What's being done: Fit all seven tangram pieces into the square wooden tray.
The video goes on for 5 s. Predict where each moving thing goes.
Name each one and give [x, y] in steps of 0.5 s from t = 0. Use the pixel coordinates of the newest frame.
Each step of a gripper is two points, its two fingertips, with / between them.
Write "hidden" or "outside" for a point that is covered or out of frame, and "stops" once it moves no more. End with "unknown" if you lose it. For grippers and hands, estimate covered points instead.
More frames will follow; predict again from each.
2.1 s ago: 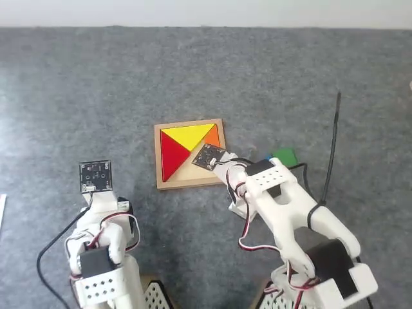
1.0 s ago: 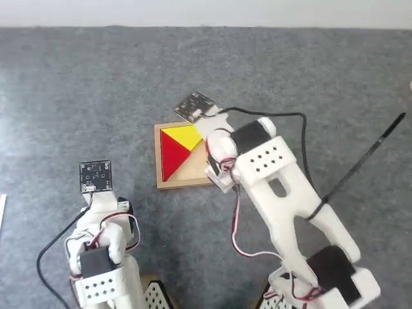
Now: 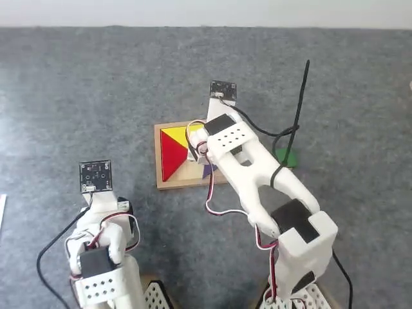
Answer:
right gripper: [204, 164]/[219, 165] [205, 168]/[220, 166] [212, 173]/[222, 161] [212, 172]/[223, 160] [218, 164]/[229, 152] [273, 158]/[285, 148] [270, 173]/[282, 161] [272, 164]/[285, 156] [270, 166]/[284, 158] [266, 179]/[278, 169] [261, 185]/[272, 173]

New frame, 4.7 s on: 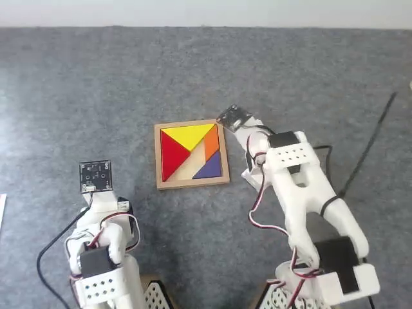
right gripper: [264, 185]/[276, 174] [259, 185]/[270, 173] [263, 180]/[274, 169] [277, 186]/[283, 171] [286, 192]/[285, 176] [289, 195]/[286, 179] [290, 196]/[288, 180] [286, 202]/[288, 185] [283, 205]/[287, 188] stops

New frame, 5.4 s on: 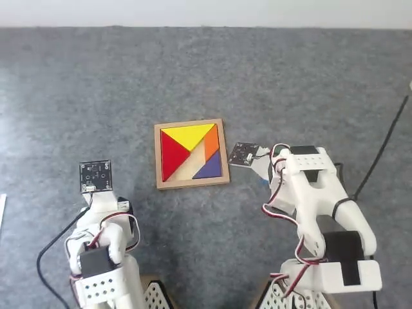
right gripper: [282, 201]/[287, 190] [284, 199]/[289, 188] [282, 186]/[287, 175] [254, 171]/[259, 160] [204, 169]/[203, 157] [183, 171]/[182, 160] [181, 175]/[181, 164] [185, 180]/[185, 169] [186, 183]/[187, 173] [186, 189]/[186, 178] [181, 185]/[180, 174]

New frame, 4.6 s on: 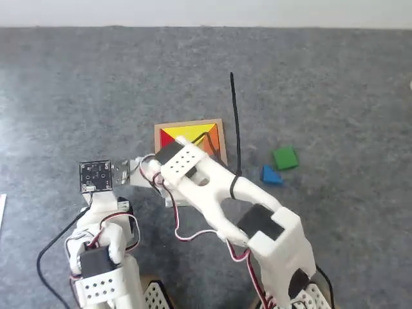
square wooden tray: [191, 153] [191, 153] [191, 159] [192, 169] [192, 173] stops
red triangle: [172, 154] [172, 154] [172, 154] hidden [174, 178] stops
yellow triangle: [189, 135] [189, 135] [188, 141] [187, 151] [187, 154] hidden [187, 154] hidden hidden [187, 154] [187, 154]
orange parallelogram: [212, 143] [212, 143] [212, 147] [211, 154] [212, 156] hidden [212, 156] hidden hidden [212, 156] [212, 156]
purple triangle: [210, 169] [210, 169] [210, 169] hidden hidden [219, 183] stops
right gripper: [186, 190]/[185, 179] [180, 183]/[179, 173] [182, 186]/[181, 175] [186, 191]/[184, 180] [196, 193]/[194, 182] [197, 194]/[198, 183] [190, 195]/[196, 186] [195, 195]/[201, 186] [195, 195]/[201, 185] [190, 198]/[196, 188] [189, 199]/[194, 189]

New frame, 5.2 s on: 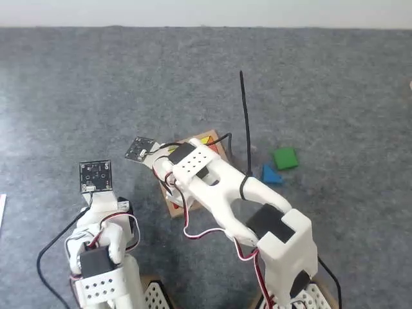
square wooden tray: [192, 173] [193, 174] [193, 176] [195, 178] [197, 180] stops
yellow triangle: [187, 154] [187, 156] [188, 157] [190, 159] [193, 161] stops
orange parallelogram: [212, 156] hidden hidden hidden hidden hidden hidden hidden [220, 168] [220, 168] hidden
purple triangle: [219, 183] [219, 186] [219, 188] [221, 191] [222, 194] [223, 196] [223, 196] [223, 196] hidden hidden hidden
tan triangle: hidden hidden hidden hidden hidden hidden [203, 193] [200, 197] [199, 200] [196, 202] [195, 203]
right gripper: [189, 199]/[194, 189] [189, 198]/[195, 188] [190, 197]/[196, 187] [196, 199]/[203, 188] [203, 202]/[210, 190] [210, 198]/[219, 186] [211, 195]/[220, 184] [209, 203]/[217, 191] [216, 206]/[221, 193] [217, 210]/[220, 195] [211, 208]/[215, 193]

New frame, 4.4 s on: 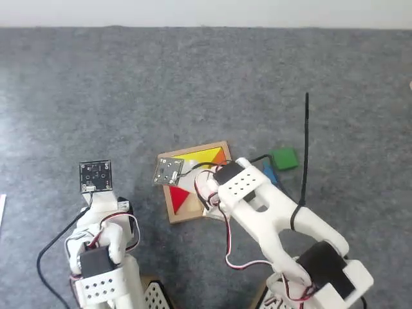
tan triangle: [196, 202] [195, 203] [193, 203] [192, 203] [188, 206] hidden hidden [186, 207] stops
right gripper: [218, 211]/[221, 196] [212, 208]/[216, 194] [207, 206]/[211, 192] [202, 204]/[206, 190] [192, 211]/[197, 197] [188, 211]/[193, 198] [197, 207]/[204, 194] [248, 191]/[257, 179] [258, 184]/[269, 172] [258, 184]/[270, 172] [263, 184]/[275, 172]

